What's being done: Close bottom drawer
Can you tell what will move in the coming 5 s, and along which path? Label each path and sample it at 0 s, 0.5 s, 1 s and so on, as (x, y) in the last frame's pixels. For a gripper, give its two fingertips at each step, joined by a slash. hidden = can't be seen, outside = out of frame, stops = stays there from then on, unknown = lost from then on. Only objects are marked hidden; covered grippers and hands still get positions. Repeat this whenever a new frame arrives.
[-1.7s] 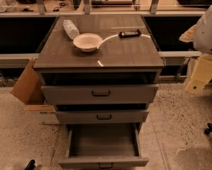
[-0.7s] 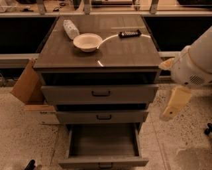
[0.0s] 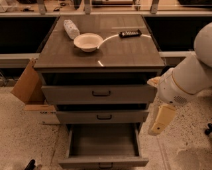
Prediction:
robot gripper with yellow fingers: (148, 82)/(153, 134) (141, 93)/(146, 144) (132, 108)/(138, 157) (127, 116)/(132, 164) (125, 123)/(132, 167) (124, 130)/(133, 168) (123, 137)/(135, 169) (123, 143)/(136, 169) (123, 143)/(135, 169) (126, 155)/(133, 169) (129, 166)/(131, 169)

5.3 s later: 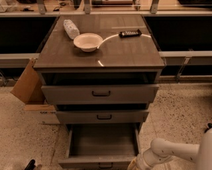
grey drawer with black handle: (104, 146) (104, 146) (104, 146) (104, 145) (104, 144) (104, 142) (104, 140) (104, 137) (104, 133) (103, 131) (103, 129)
robot gripper with yellow fingers: (128, 169)/(130, 169) (128, 169)/(130, 169) (127, 168)/(129, 169) (126, 165)/(128, 169) (126, 162)/(127, 166) (126, 161)/(127, 165) (126, 160)/(127, 163) (125, 157)/(126, 161) (124, 150)/(124, 154) (123, 143)/(123, 146) (122, 138)/(123, 141)

